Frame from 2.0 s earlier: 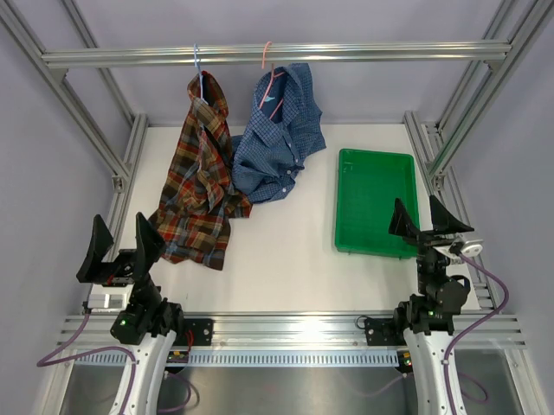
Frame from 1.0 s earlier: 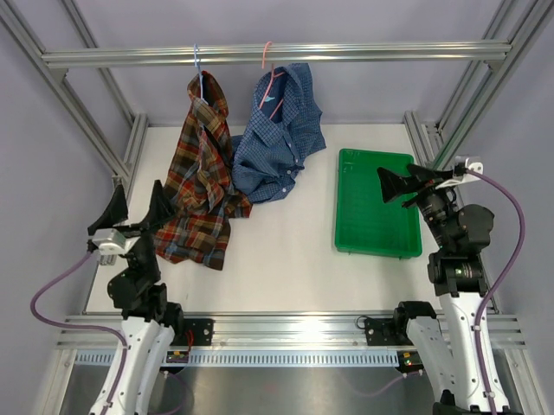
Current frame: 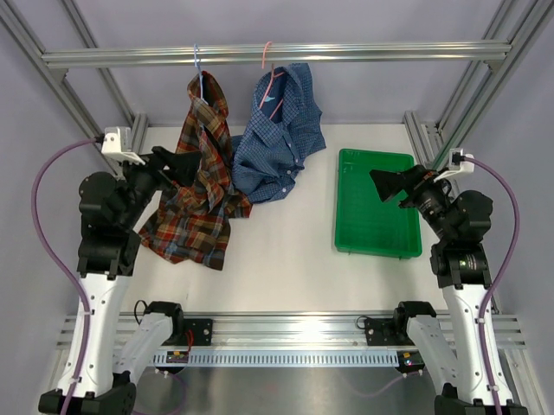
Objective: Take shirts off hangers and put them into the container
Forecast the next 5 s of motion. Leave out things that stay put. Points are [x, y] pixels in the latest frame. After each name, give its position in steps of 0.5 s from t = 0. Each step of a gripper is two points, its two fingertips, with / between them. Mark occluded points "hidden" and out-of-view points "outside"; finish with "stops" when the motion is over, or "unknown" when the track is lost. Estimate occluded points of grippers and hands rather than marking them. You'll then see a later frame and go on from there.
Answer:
red plaid shirt: [197, 190] [197, 190] [197, 190] [197, 190] [197, 190] [197, 190] [198, 191] [197, 195] [196, 200] [190, 219] [219, 235]
light blue wire hanger: [203, 108] [203, 108] [203, 108] [202, 108] [202, 108] [196, 104] [198, 99] [198, 112] [196, 130] [184, 172] [234, 194]
robot's left gripper: [170, 152]/[199, 151] [165, 135]/[195, 131] [184, 142]/[215, 138] [186, 144]/[207, 141] [201, 146]/[201, 146] [195, 133]/[195, 133] [192, 109]/[192, 108] [198, 129]/[199, 129] [183, 154]/[183, 154] [167, 206]/[168, 206] [187, 237]/[188, 237]
robot's right gripper: [373, 171]/[395, 172] [372, 173]/[395, 175] [377, 177]/[401, 178] [379, 178]/[403, 179] [380, 179]/[405, 180] [380, 179]/[405, 181] [381, 179]/[406, 180] [380, 179]/[406, 180] [375, 179]/[399, 180] [359, 172]/[378, 169] [341, 172]/[355, 165]

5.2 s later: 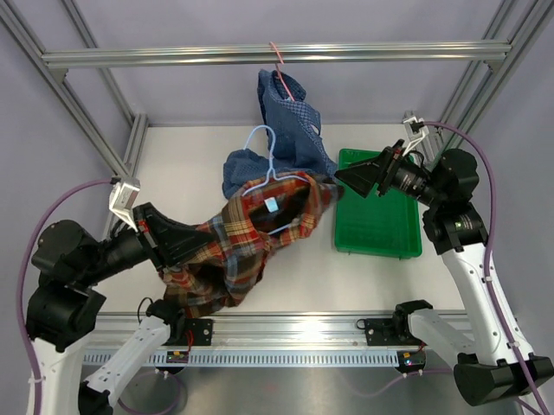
red plaid shirt: [240, 242] [290, 252] [290, 254] [286, 248] [285, 246] [286, 248] [284, 248] [283, 248] [283, 247] [277, 244] [271, 240]
light blue wire hanger: [272, 201] [306, 204] [307, 206] [304, 202] [295, 199] [287, 195] [282, 194] [281, 194] [280, 194] [270, 189] [259, 185]
robot's left gripper: [214, 233]/[214, 234] [243, 215]/[243, 215] [246, 214]/[246, 214] [242, 211]/[242, 212] [217, 181]/[236, 195] [255, 160]/[273, 167] [256, 165]/[276, 172] [268, 159]/[288, 166] [268, 154]/[289, 161] [271, 154]/[281, 157] [274, 153]/[275, 153]
robot's right gripper: [336, 173]/[349, 165] [337, 175]/[350, 160] [334, 195]/[345, 178] [343, 197]/[343, 197] [337, 198]/[337, 198] [320, 196]/[320, 196] [319, 193]/[320, 193] [316, 194]/[317, 194] [317, 195]/[317, 194] [316, 196]/[316, 196] [309, 195]/[321, 182]

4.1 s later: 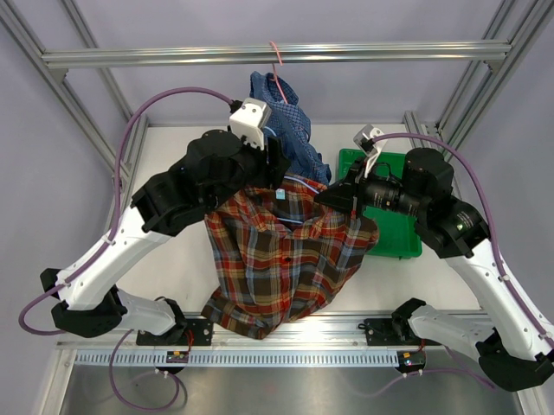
red plaid shirt: [283, 247] [276, 244] [270, 240] [263, 236] [255, 232] [261, 225] [271, 219] [280, 221] [290, 222] [299, 225] [291, 228]
light blue wire hanger: [280, 194] [269, 189] [257, 184] [245, 179] [235, 176] [239, 171] [249, 170] [259, 175] [269, 178] [275, 179] [268, 168]
robot's left gripper: [268, 154]/[289, 161] [275, 155]/[279, 156] [273, 153]/[273, 153] [247, 138]/[248, 139] [233, 139]/[234, 139] [212, 124]/[213, 125] [215, 129]/[216, 129] [219, 139]/[219, 139] [216, 152]/[217, 152] [215, 156]/[216, 156] [203, 158]/[204, 158]
robot's right gripper: [317, 195]/[317, 195] [316, 196]/[316, 196] [310, 194]/[327, 177] [336, 215]/[358, 196] [322, 206]/[336, 195] [353, 197]/[353, 197] [378, 193]/[378, 193] [402, 186]/[402, 186] [400, 188]/[400, 188] [416, 181]/[416, 181] [409, 184]/[409, 184]

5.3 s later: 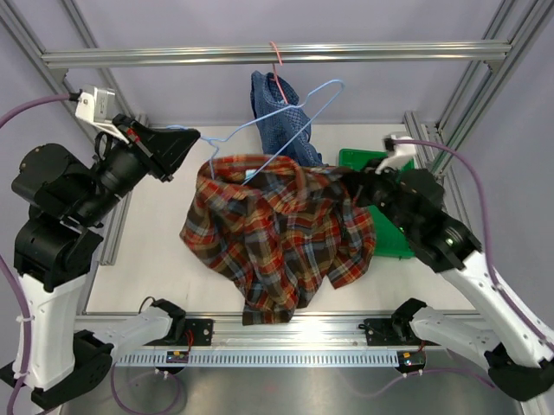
red plaid shirt: [275, 225] [280, 236] [285, 248] [287, 256] [285, 259] [281, 262] [269, 261] [267, 262] [287, 240] [361, 173] [425, 125]
light blue wire hanger: [258, 143] [233, 155] [208, 168] [193, 175] [195, 174] [196, 173] [196, 172] [197, 171] [198, 173] [202, 175] [207, 173]
blue checked shirt: [282, 150] [282, 152] [281, 153] [281, 155] [282, 158] [283, 160] stops
robot's left gripper: [198, 130]/[198, 130] [208, 113]/[209, 113] [171, 151]/[172, 151] [165, 154]/[166, 154] [166, 153]/[167, 153] [170, 154]/[170, 154] [170, 152]/[171, 152] [168, 153]/[168, 153] [171, 156]/[171, 156] [175, 155]/[175, 155] [179, 153]/[179, 153]
robot's right gripper: [343, 175]/[343, 175] [316, 180]/[316, 180] [331, 172]/[331, 172] [290, 213]/[290, 213] [273, 261]/[294, 249] [269, 280]/[287, 265] [247, 280]/[266, 266] [264, 268]/[265, 268] [278, 219]/[279, 218] [400, 145]/[402, 145] [468, 86]/[470, 85]

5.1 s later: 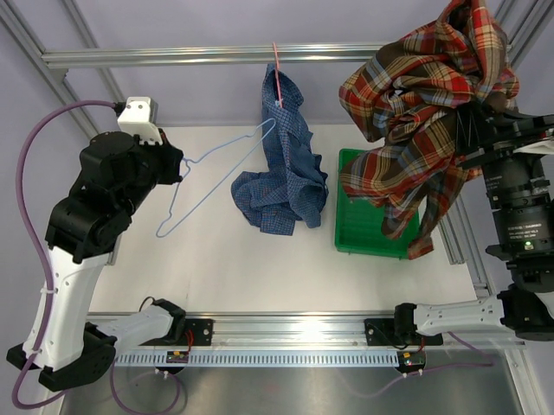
red plaid shirt: [427, 119] [355, 190] [368, 168] [382, 145] [378, 174] [373, 200] [374, 205] stops
light blue wire hanger: [209, 172] [209, 171] [209, 172] [209, 174] [210, 176] [212, 178] [215, 180] [219, 185] [231, 201] [263, 255] [275, 259]
robot's left gripper: [180, 152]/[181, 152] [179, 152]/[180, 152] [179, 154]/[180, 154] [178, 155]/[179, 155] [180, 158]/[181, 158] [180, 159]/[181, 159] [185, 161]/[185, 161] [189, 164]/[189, 165] [196, 178]/[196, 178] [223, 228]/[223, 229] [240, 219]/[240, 219]
robot's right gripper: [460, 89]/[462, 89] [380, 137]/[381, 137] [415, 97]/[417, 97] [409, 87]/[411, 87] [396, 126]/[398, 126] [398, 178]/[399, 178] [382, 201]/[386, 202] [378, 166]/[410, 173] [364, 154]/[396, 156] [347, 179]/[351, 164] [330, 224]/[319, 219]

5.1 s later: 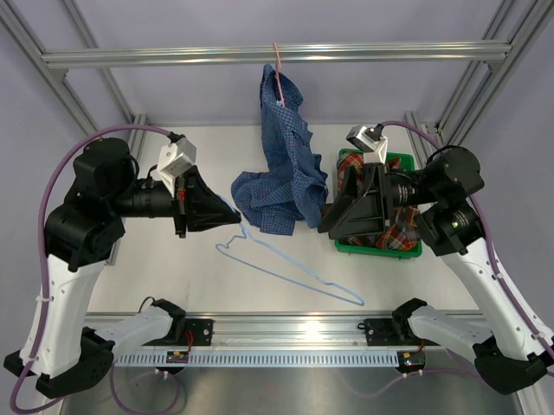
light blue wire hanger: [276, 258] [279, 252] [279, 248] [277, 245] [275, 242] [249, 205] [203, 140] [202, 131] [192, 115] [199, 103] [204, 102]
robot's left gripper: [240, 216]/[240, 217] [244, 208]/[244, 209] [245, 208]/[245, 209] [243, 205]/[244, 208] [240, 188]/[243, 228] [135, 164]/[173, 169] [100, 184]/[140, 166] [96, 192]/[135, 173] [107, 192]/[146, 174] stops
robot's right gripper: [329, 232]/[318, 227] [301, 250]/[295, 248] [284, 253]/[283, 253] [281, 254]/[281, 254] [281, 250]/[281, 250] [275, 237]/[275, 237] [201, 148]/[201, 148] [204, 139]/[204, 139] [192, 128]/[192, 128] [198, 111]/[198, 111] [202, 108]/[202, 108]

